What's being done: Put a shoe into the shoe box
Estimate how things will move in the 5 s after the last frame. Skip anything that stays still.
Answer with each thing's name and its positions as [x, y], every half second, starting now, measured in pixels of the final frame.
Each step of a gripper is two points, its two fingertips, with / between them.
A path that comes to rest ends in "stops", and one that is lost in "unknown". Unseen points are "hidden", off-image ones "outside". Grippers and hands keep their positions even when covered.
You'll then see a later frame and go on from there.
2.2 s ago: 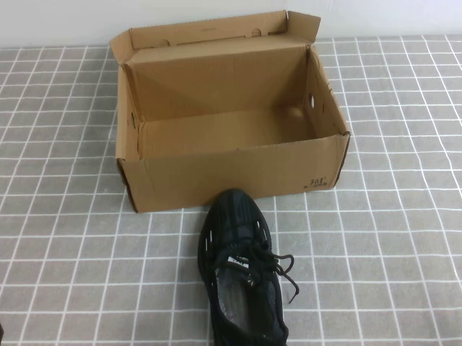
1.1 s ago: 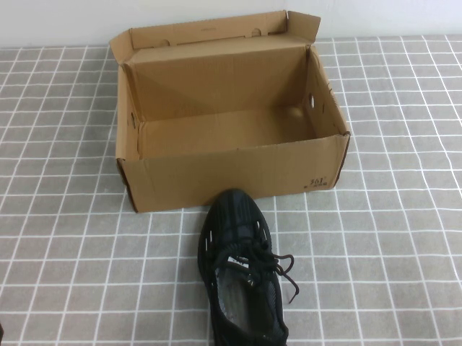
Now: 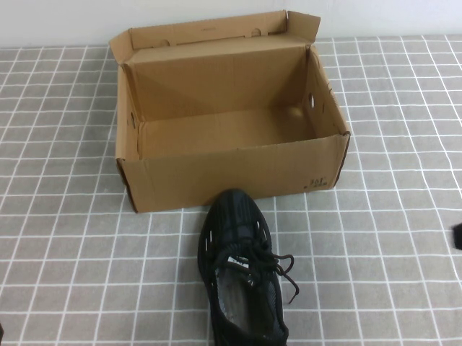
black sneaker: [242, 272] [242, 272] [242, 272] [242, 272] [242, 272] [242, 272] [241, 269] [239, 259] [237, 249] [229, 228] [222, 207]
robot's right gripper: [458, 241]/[458, 241] [334, 287]/[334, 287] [286, 278]/[289, 274] [272, 287]/[289, 244] [244, 300]/[260, 255] [241, 277]/[253, 234] [244, 268]/[250, 244] [238, 227]/[239, 224] [242, 192]/[244, 189] [237, 166]/[238, 162] [234, 142]/[236, 138]

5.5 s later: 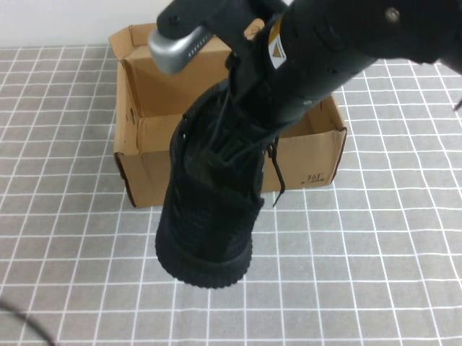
black sneaker: [214, 186] [211, 166] [217, 147] [229, 132] [230, 133] [225, 128] [237, 122] [236, 117] [227, 113] [218, 109] [217, 108]
robot's left gripper: outside [76, 169]/[76, 169] [141, 89]/[141, 89] [210, 153]/[210, 153] [202, 140]/[211, 151] [201, 116]/[253, 165] [202, 105]/[255, 144] [187, 106]/[238, 144] [194, 122]/[216, 139] [198, 136]/[200, 138] [195, 142]/[197, 143]
robot's right gripper: [232, 126]/[234, 123] [227, 109]/[230, 107] [229, 101]/[232, 99] [257, 85]/[260, 83] [255, 87]/[258, 86] [250, 82]/[253, 80] [251, 82]/[254, 80] [247, 85]/[250, 84] [242, 86]/[245, 84] [235, 86]/[238, 84] [240, 90]/[270, 74]

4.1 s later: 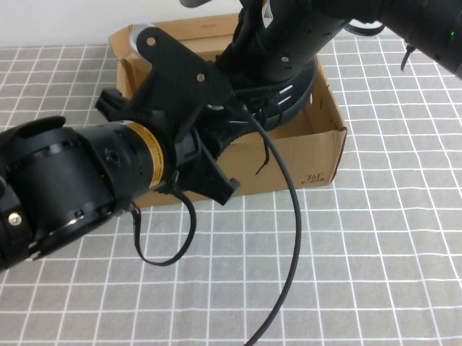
black sneaker: [225, 112] [217, 109] [217, 107] [188, 128] [163, 116] [168, 80] [167, 56] [166, 20] [170, 22] [193, 50] [208, 61]
robot's left gripper: [194, 126]/[211, 140] [198, 136]/[200, 138] [197, 138]/[199, 140] [171, 131]/[172, 132] [172, 100]/[173, 101] [184, 48]/[185, 49] [152, 22]/[153, 23] outside outside [193, 31]/[193, 32] [198, 43]/[198, 44]
robot's right gripper: [240, 86]/[243, 84] [234, 86]/[238, 85] [245, 83]/[275, 66] outside outside [428, 145]/[431, 143] [428, 196]/[428, 196] [426, 195]/[426, 195] [415, 192]/[415, 192] [431, 189]/[431, 189] [440, 181]/[440, 181]

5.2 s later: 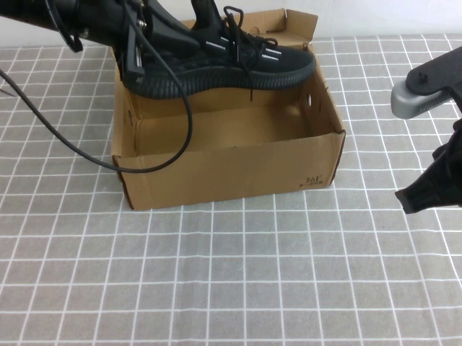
black sneaker: [212, 61] [215, 78] [217, 79] [217, 93] [214, 102] [209, 105] [212, 90] [217, 92] [209, 121] stops
robot's left gripper: [203, 45]/[203, 46] [206, 63]/[206, 64] [206, 62]/[207, 63] [207, 78]/[207, 79] [205, 89]/[205, 90] [202, 93]/[202, 94] [205, 78]/[205, 79] [208, 81]/[208, 82] [205, 76]/[208, 92] [201, 26]/[211, 50] outside
robot's right gripper: [436, 180]/[436, 180] [435, 180]/[435, 180] [433, 182]/[433, 182] [429, 186]/[429, 186] [429, 186]/[429, 186] [428, 186]/[428, 186] [428, 186]/[428, 186] [416, 196]/[416, 196] [413, 199]/[413, 198] [410, 196]/[410, 196] [407, 194]/[407, 194]

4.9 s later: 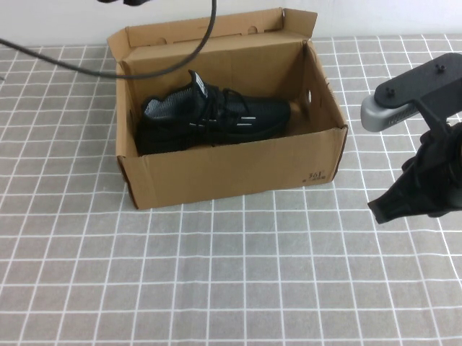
robot's left gripper: outside [179, 41]/[210, 42] [183, 77]/[215, 74] [199, 81]/[228, 80] [203, 92]/[230, 91] [216, 89]/[216, 89] [218, 70]/[218, 70] [219, 75]/[219, 75] [211, 80]/[232, 81] [200, 61]/[228, 63] [178, 44]/[194, 47]

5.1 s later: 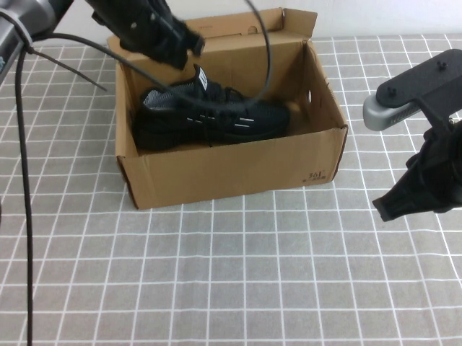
black sneaker: [208, 119] [208, 119] [208, 119] [208, 119] [208, 119] [217, 116] [226, 113] [228, 114] stops
robot's left gripper: [174, 57]/[189, 62] [184, 74]/[191, 87] [194, 91]/[200, 113] [200, 97]/[207, 118] [215, 107]/[221, 121] [230, 107]/[231, 109] [237, 99]/[238, 101] [236, 96]/[239, 107] [218, 54]/[228, 82] [189, 26]/[194, 35] outside
robot's right gripper: [412, 188]/[412, 188] [412, 189]/[412, 189] [415, 191]/[416, 191] [415, 191]/[416, 191] [414, 190]/[414, 190] [415, 191]/[415, 191] [415, 191]/[416, 191] [416, 191]/[416, 191] [416, 192]/[416, 192] [420, 190]/[420, 190] outside

